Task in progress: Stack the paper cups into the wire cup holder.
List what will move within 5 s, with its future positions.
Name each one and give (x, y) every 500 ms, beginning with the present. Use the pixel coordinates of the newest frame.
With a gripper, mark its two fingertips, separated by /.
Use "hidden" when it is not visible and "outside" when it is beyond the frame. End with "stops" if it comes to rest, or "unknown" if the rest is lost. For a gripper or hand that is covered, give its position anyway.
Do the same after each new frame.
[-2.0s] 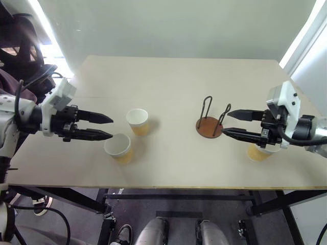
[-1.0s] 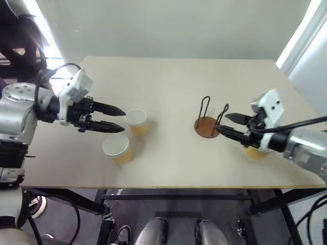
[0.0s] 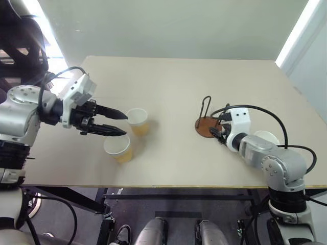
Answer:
wire cup holder with wooden base: (211, 120) (211, 120) (199, 124) (181, 145) (180, 148) stops
right gripper: (219, 117)/(209, 129) (211, 114)/(205, 122) (199, 121)/(198, 125) (182, 143)/(180, 146) (182, 145)/(180, 148) (184, 145)/(180, 151) (193, 145)/(183, 163) (244, 133)/(236, 156) (254, 138)/(247, 161) (260, 146)/(255, 168) (258, 149)/(254, 165)

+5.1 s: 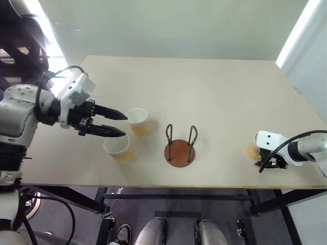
tan paper cup: (262, 146) (262, 144) (246, 127) (190, 101) (180, 121) (177, 126) (180, 123) (180, 124) (178, 133) (177, 143) (176, 144)
left gripper: (128, 119)/(126, 134) (123, 97)/(120, 112) (117, 98)/(114, 113) (109, 110)/(109, 126) (104, 112)/(104, 128) (103, 115)/(103, 131) (103, 115)/(103, 131) (104, 116)/(104, 131) (104, 114)/(103, 130) (101, 110)/(101, 127) (102, 126)/(98, 143)
right gripper: (258, 150)/(254, 164) (256, 152)/(254, 156) (241, 135)/(237, 140) (192, 107)/(181, 117) (182, 125)/(172, 135) (180, 130)/(171, 140) (183, 127)/(174, 137) (183, 128)/(174, 138) (180, 127)/(175, 140) (189, 110)/(190, 127) (225, 94)/(227, 119)

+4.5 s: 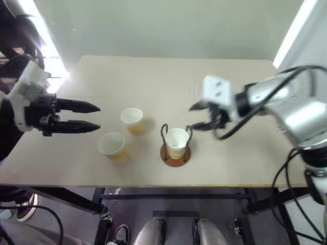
wire cup holder with wooden base: (175, 149) (175, 149) (175, 148) (176, 147) (176, 147) (179, 147) (183, 148) (185, 149) (187, 151) stops
tan paper cup: (177, 143) (176, 144) (176, 144) (177, 143) (178, 143) (181, 143) (184, 144) (186, 145) (189, 147) stops
tan paper cup: (113, 148) (112, 148) (111, 149) (113, 147) (116, 147) (139, 114) (160, 99) (174, 110) (187, 122) (190, 127) (189, 130)
tan paper cup: (133, 121) (131, 122) (131, 122) (133, 121) (133, 121) (137, 120) (140, 121) (142, 121) stops
left gripper: (101, 110)/(101, 127) (102, 126)/(98, 143) (104, 141)/(98, 157) (113, 150)/(107, 164) (116, 149)/(115, 160) (134, 114)/(139, 124) (152, 98)/(158, 110) (167, 109)/(171, 121) (182, 120)/(184, 132) (185, 125)/(186, 137) (184, 129)/(184, 140)
right gripper: (189, 110)/(190, 127) (225, 94)/(227, 119) (254, 83)/(255, 113) (251, 84)/(250, 114) (252, 84)/(251, 114) (265, 91)/(261, 120) (273, 96)/(266, 125) (273, 103)/(263, 132) (273, 110)/(260, 138) stops

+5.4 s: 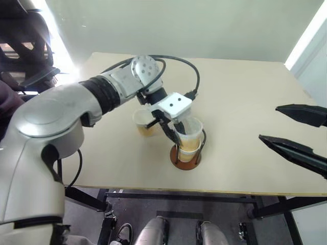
tan paper cup: (190, 134) (189, 143) stops
tan paper cup: (144, 122) (144, 122) (145, 124) (144, 124) (154, 115) (171, 101) (188, 87) (192, 118) (188, 130) (190, 131) (190, 141)
left gripper: (186, 135)/(180, 145) (199, 117)/(188, 130) (147, 99)/(144, 112) (142, 116)/(139, 127) (150, 112)/(148, 123) (166, 100)/(167, 111) (182, 87)/(185, 100) (186, 116)/(187, 128) (183, 128)/(181, 138) (185, 129)/(182, 140) (197, 125)/(179, 140)
right gripper: (275, 109)/(259, 136) (276, 108)/(260, 136) (269, 110)/(256, 137) (266, 109)/(254, 136) (267, 108)/(254, 135) (268, 108)/(255, 134) (269, 107)/(256, 133) (273, 107)/(259, 134) (273, 110)/(258, 137) stops

